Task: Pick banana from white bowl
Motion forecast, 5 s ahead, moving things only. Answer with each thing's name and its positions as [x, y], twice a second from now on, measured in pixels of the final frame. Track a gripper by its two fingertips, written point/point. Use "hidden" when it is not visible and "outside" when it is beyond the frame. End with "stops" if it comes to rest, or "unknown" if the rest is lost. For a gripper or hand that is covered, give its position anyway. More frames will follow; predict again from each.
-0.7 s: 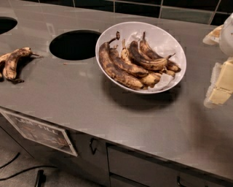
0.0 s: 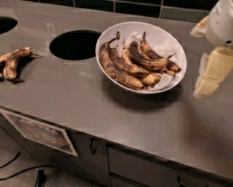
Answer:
robot gripper with cream fingers: [198, 96]/[192, 34] [187, 88]/[181, 27] [177, 76]/[174, 17] [170, 67]/[171, 13] [155, 62]/[165, 14] [141, 58]/[158, 16] [133, 56]/[155, 19] [128, 55]/[153, 23] [123, 55]/[152, 27] [119, 55]/[150, 31] [116, 55]/[150, 34]

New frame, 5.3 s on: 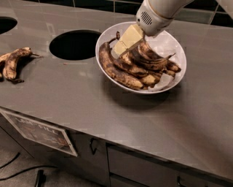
robot gripper with cream fingers: [114, 56]/[150, 35] [116, 56]/[149, 41] [122, 56]/[146, 47] [126, 56]/[143, 51] [127, 57]/[142, 53] [125, 58]/[142, 52] [124, 58]/[142, 52] [127, 57]/[141, 52] [129, 57]/[140, 52] [129, 56]/[141, 51] [131, 52]/[143, 47]

